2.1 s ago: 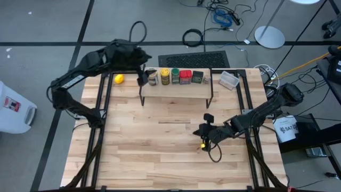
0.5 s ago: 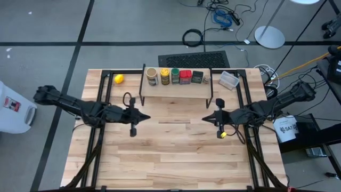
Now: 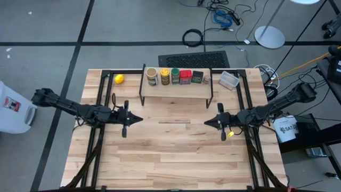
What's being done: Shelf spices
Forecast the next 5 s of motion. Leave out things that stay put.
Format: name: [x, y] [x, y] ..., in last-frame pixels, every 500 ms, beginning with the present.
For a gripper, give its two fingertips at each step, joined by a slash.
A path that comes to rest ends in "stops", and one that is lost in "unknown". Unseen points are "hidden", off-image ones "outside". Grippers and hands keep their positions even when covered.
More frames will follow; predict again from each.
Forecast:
robot's left gripper: [143, 119]/[143, 120] [142, 121]/[142, 121] [142, 123]/[142, 123] [142, 119]/[142, 119] [140, 118]/[140, 118] [137, 116]/[137, 116] stops
robot's right gripper: [204, 122]/[204, 122] [206, 126]/[206, 126] [207, 124]/[207, 124] [208, 124]/[208, 124] [208, 124]/[208, 124] [209, 122]/[209, 122] [209, 120]/[209, 120] [211, 119]/[211, 119] [214, 118]/[214, 118] stops

